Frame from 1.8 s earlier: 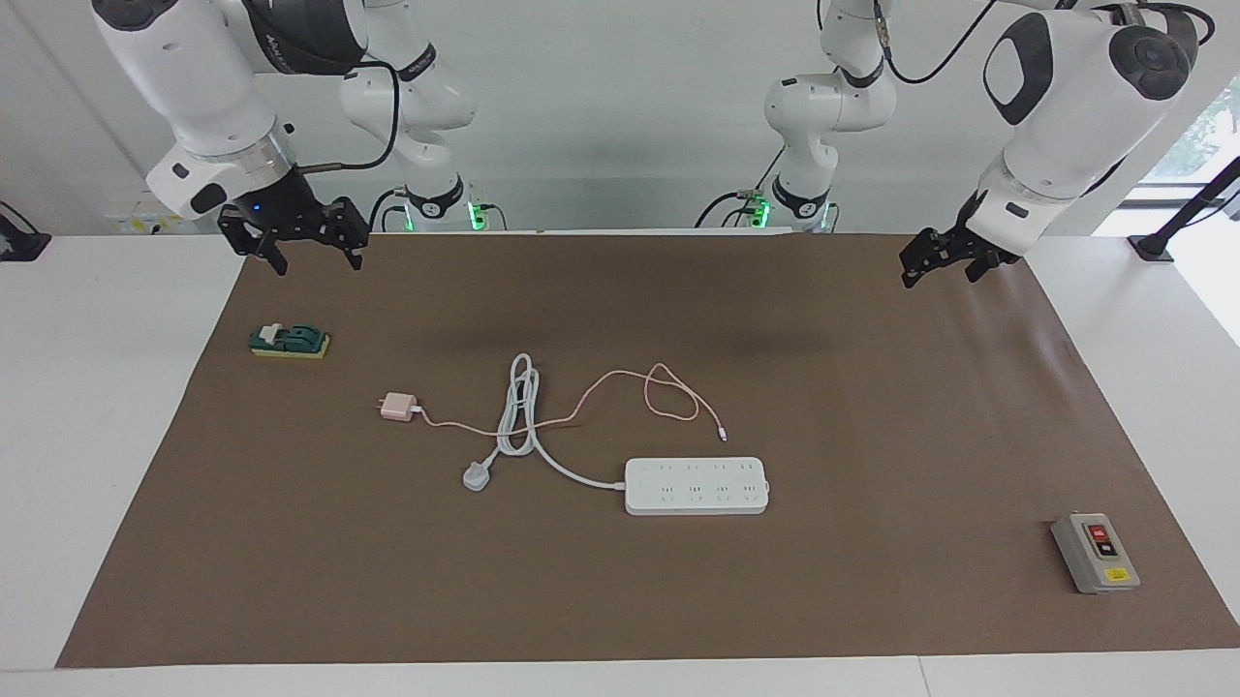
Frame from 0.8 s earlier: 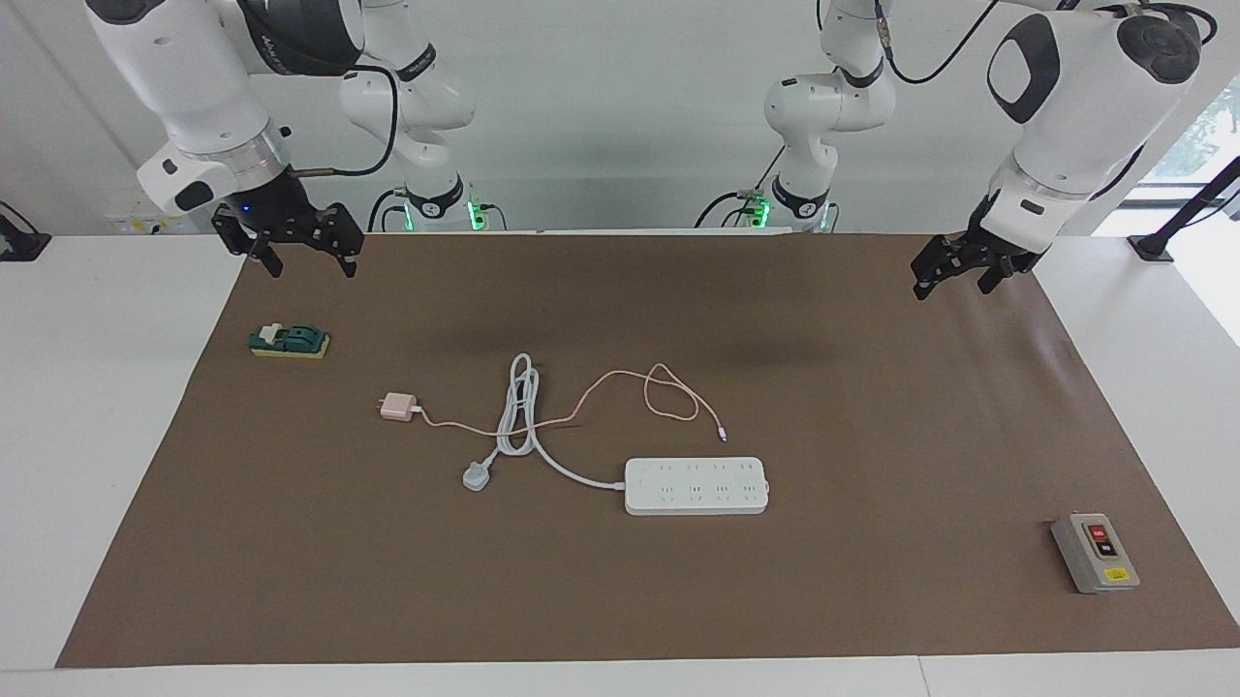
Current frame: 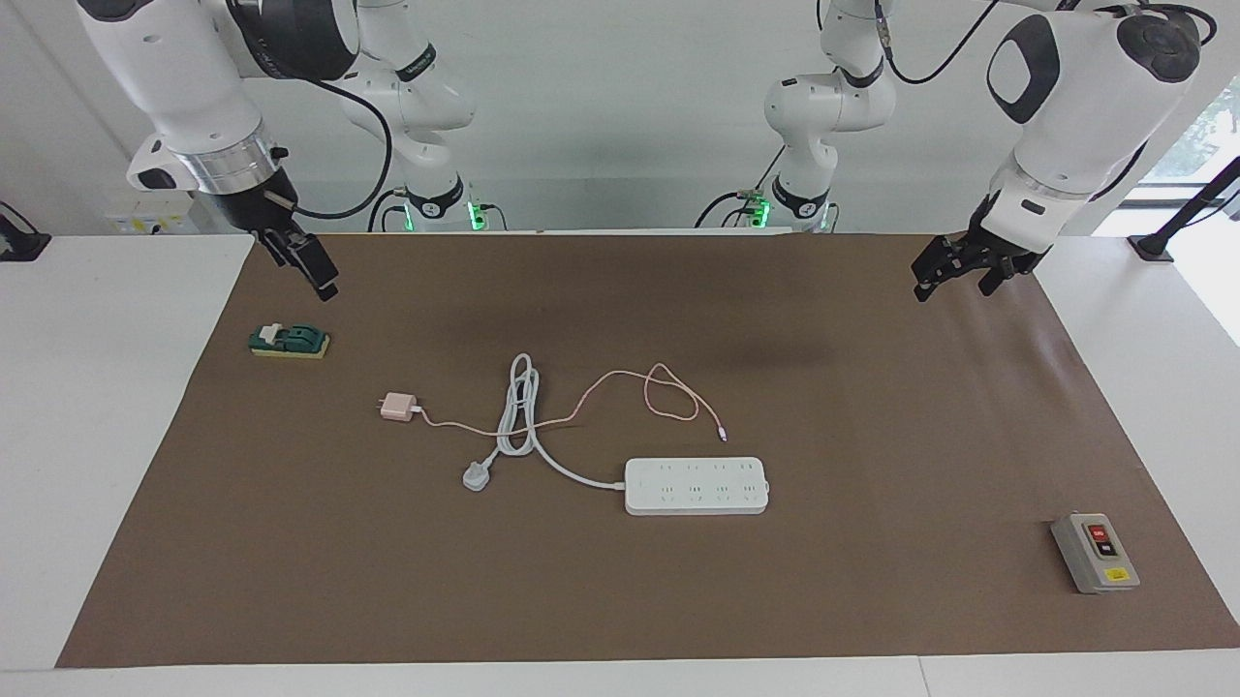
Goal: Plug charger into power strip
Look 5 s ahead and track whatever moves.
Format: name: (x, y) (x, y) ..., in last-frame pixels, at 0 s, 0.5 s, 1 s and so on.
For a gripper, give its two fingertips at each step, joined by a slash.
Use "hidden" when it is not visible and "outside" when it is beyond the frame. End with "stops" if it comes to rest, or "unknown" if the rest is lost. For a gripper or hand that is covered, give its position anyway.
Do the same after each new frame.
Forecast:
robot's right gripper: (288, 262)/(316, 302) (298, 262)/(307, 309) (302, 284)/(290, 333) (319, 312)/(295, 363) (336, 336)/(314, 388) (343, 355)/(330, 405) (357, 378)/(348, 427) (373, 382)/(361, 430) (385, 375)/(372, 423) (391, 379)/(376, 425) (397, 381)/(380, 427)

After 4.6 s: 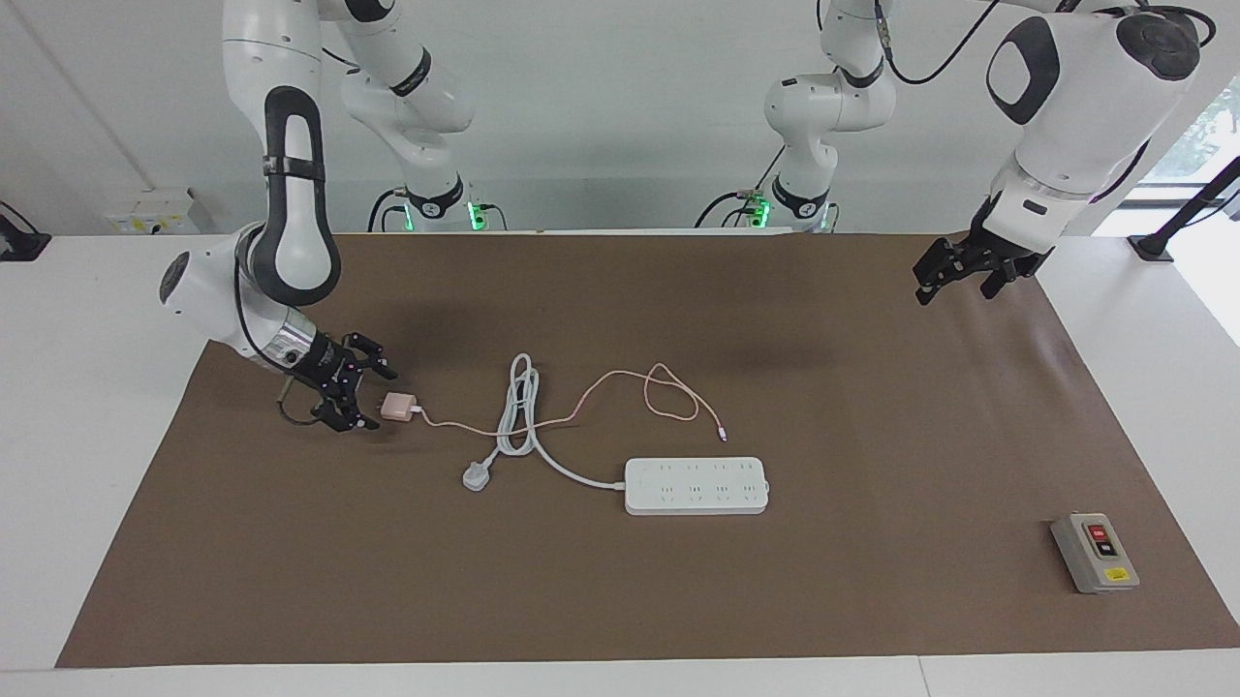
pink charger with cable: (399, 407) (399, 407) (399, 407) (399, 407) (399, 407) (399, 407) (401, 405) (398, 406) (388, 403) (405, 384) (439, 372)
robot's right gripper: (393, 380)/(377, 426) (397, 382)/(380, 427) (404, 381)/(388, 426) (405, 378)/(389, 423) (404, 378)/(388, 422) (399, 380)/(383, 424) (402, 388)/(389, 421) (401, 396)/(392, 417) (384, 397)/(375, 420) (397, 376)/(384, 400) (458, 360)/(447, 385)

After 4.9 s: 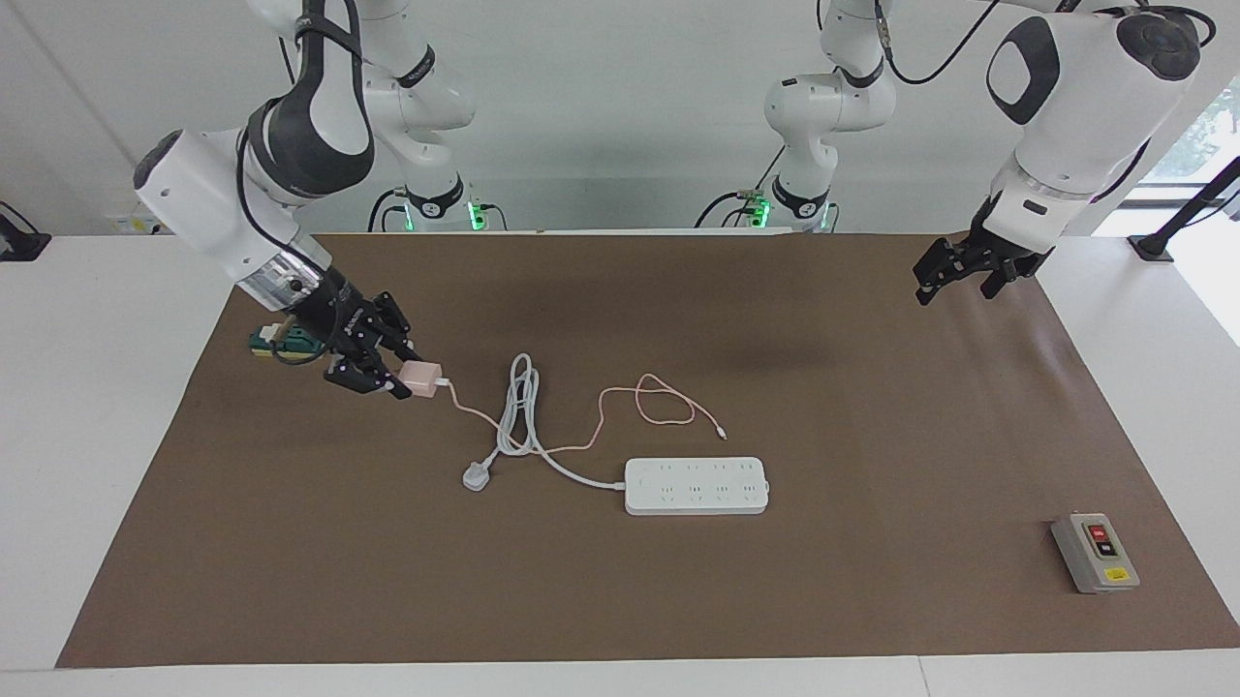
pink charger with cable: (420, 378) (496, 354) (548, 335) (594, 316) (621, 306) (649, 327) (668, 343) (682, 355) stops
robot's left gripper: (923, 298)/(983, 292) (889, 294)/(939, 296) (857, 304)/(875, 317) (845, 310)/(836, 332) (846, 321)/(830, 348) (798, 319)/(785, 347) (784, 324)/(771, 348) (748, 326)/(740, 356) (717, 334)/(713, 365) (709, 340)/(705, 371) (700, 340)/(699, 372)
robot's right gripper: (447, 363)/(436, 388) (483, 350)/(475, 376) (552, 325)/(551, 349) (591, 307)/(593, 330) (611, 300)/(614, 323) (641, 328)/(644, 352) (672, 345)/(675, 369) stops

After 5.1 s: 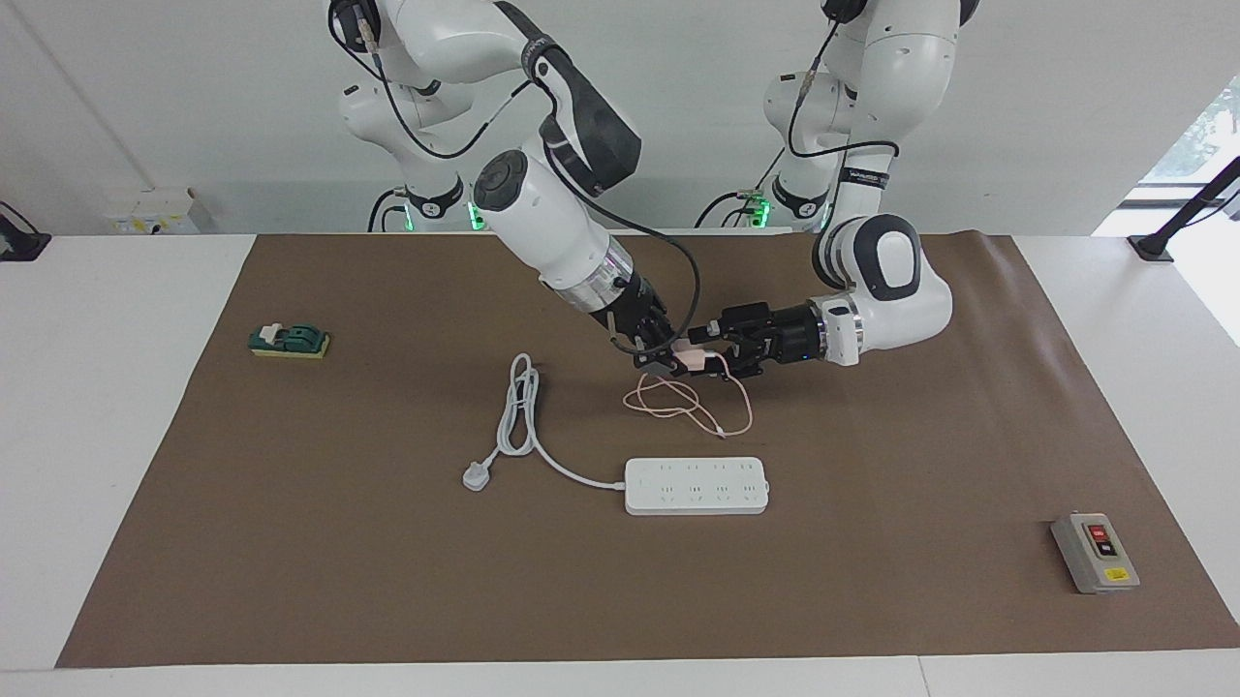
pink charger with cable: (688, 354) (688, 354) (690, 352) (695, 352) (707, 344) (729, 344) (724, 353) (752, 390) (762, 429) (742, 446) (748, 451)
robot's left gripper: (695, 338)/(695, 371) (689, 343)/(689, 368) (686, 350)/(687, 363) (690, 345)/(690, 359) (715, 331)/(721, 345) (729, 334)/(742, 350) (721, 344)/(728, 361) (766, 390)/(763, 405) (767, 425)/(762, 439) (747, 443)/(743, 459) (754, 449)/(754, 465)
robot's right gripper: (677, 346)/(680, 371) (677, 346)/(680, 371) (677, 346)/(681, 370) (680, 343)/(684, 367) (672, 330)/(679, 379) (666, 334)/(672, 383) (591, 334)/(605, 381) (470, 325)/(502, 358) (390, 299)/(445, 311) (344, 274)/(409, 273) (305, 267)/(373, 269)

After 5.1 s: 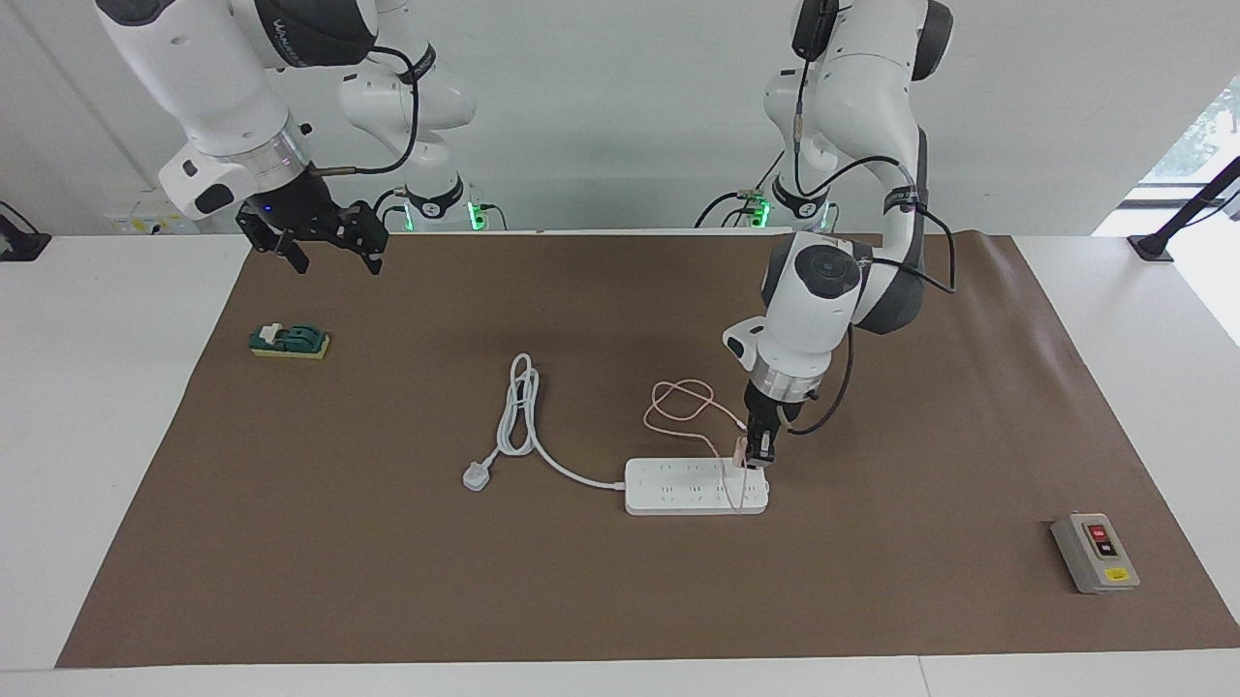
robot's right gripper: (302, 267)/(370, 269) (286, 272)/(356, 268) (284, 274)/(356, 266) (272, 273)/(344, 267) stops

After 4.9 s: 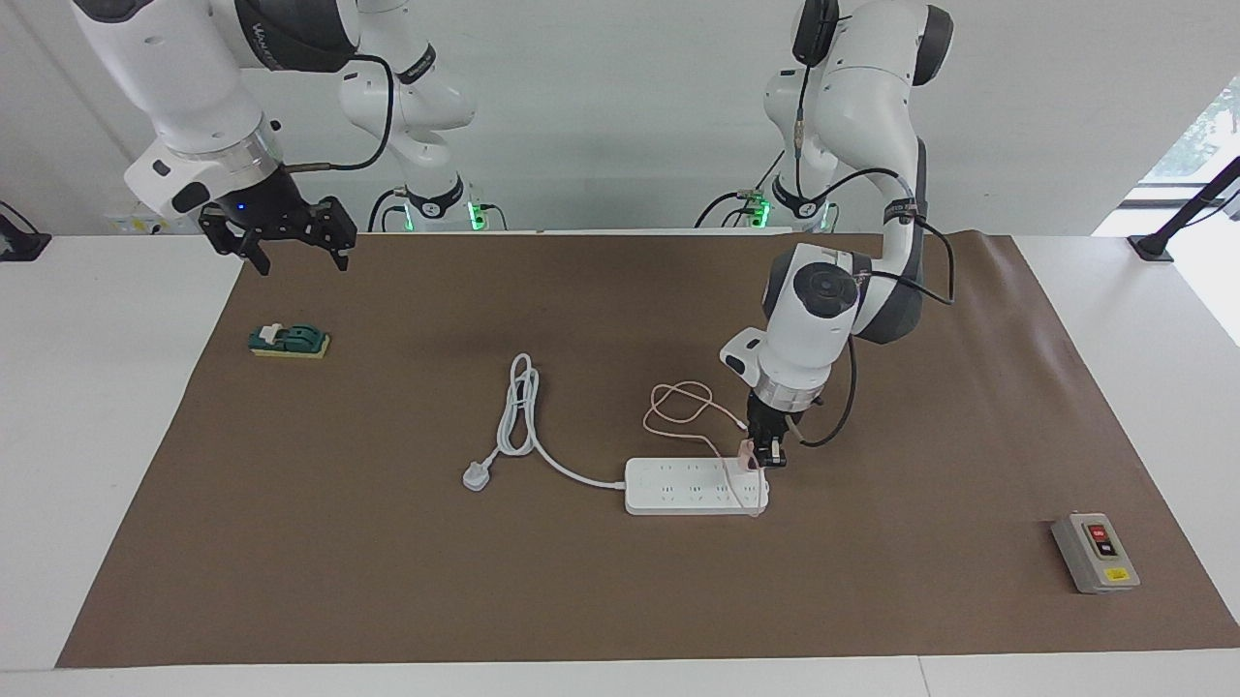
robot's left gripper: (753, 449)/(757, 466) (752, 449)/(756, 466) (750, 450)/(753, 467) (749, 453)/(752, 471) (750, 455)/(752, 473) (749, 455)/(752, 473) (745, 456)/(748, 483) (760, 433)/(772, 488) (811, 378)/(842, 433) (844, 280)/(908, 312) (921, 289)/(988, 287)

